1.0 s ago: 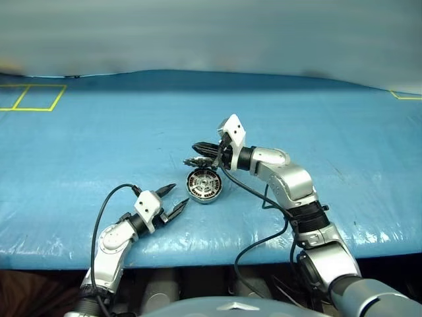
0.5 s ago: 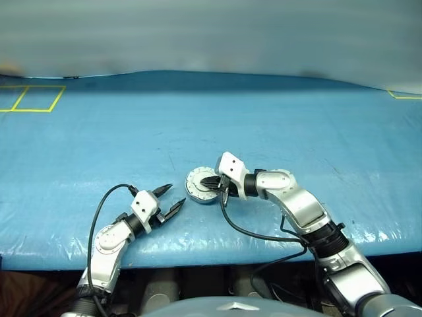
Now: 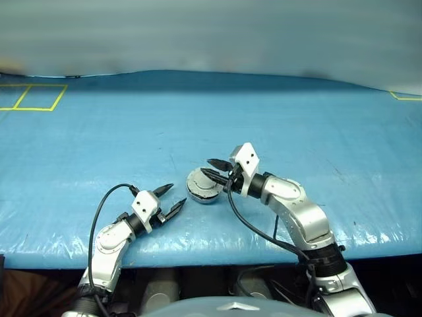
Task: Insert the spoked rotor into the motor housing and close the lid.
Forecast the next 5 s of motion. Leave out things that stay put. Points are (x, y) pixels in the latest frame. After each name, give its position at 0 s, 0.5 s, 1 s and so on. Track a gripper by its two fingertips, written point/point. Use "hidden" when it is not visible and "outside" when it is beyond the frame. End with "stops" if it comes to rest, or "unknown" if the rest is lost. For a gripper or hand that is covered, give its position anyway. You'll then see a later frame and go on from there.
left gripper: (173, 184)/(187, 198) (174, 184)/(187, 197) (174, 183)/(187, 197) (174, 183)/(187, 197) (173, 183)/(187, 197) (172, 183)/(185, 196) (177, 176)/(184, 182) (188, 182)/(191, 184) stops
right gripper: (200, 168)/(207, 160) (194, 183)/(211, 163) (196, 190)/(211, 170) (196, 187)/(209, 170) (194, 187)/(208, 170) (194, 188)/(208, 171) (194, 188)/(208, 171) (194, 188)/(209, 171) (198, 188)/(218, 169) (218, 173)/(237, 170) (212, 183)/(216, 188)

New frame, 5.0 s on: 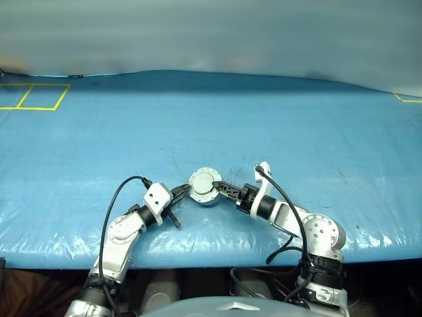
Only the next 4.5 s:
round silver lid: (206, 184) (204, 184) (217, 160) (204, 155) (196, 167) (198, 172) (155, 150) (142, 146) stops
round metal motor housing: (206, 187) (204, 187) (217, 163) (204, 158) (197, 169) (198, 173) (155, 153) (143, 150) stops
left gripper: (189, 184)/(191, 186) (186, 182)/(189, 183) (190, 175)/(197, 179) (204, 166)/(202, 174) (199, 158)/(197, 168) (195, 161)/(194, 170) (150, 141)/(152, 150) (118, 130)/(127, 145) (133, 118)/(165, 121) (175, 149)/(198, 167)
right gripper: (212, 183)/(216, 188) (214, 183)/(217, 188) (231, 157)/(231, 166) (219, 153)/(222, 162) (211, 161)/(215, 169) (212, 156)/(217, 167) (223, 151)/(227, 162) (224, 156)/(228, 165) (243, 151)/(263, 148) (247, 167)/(269, 155)

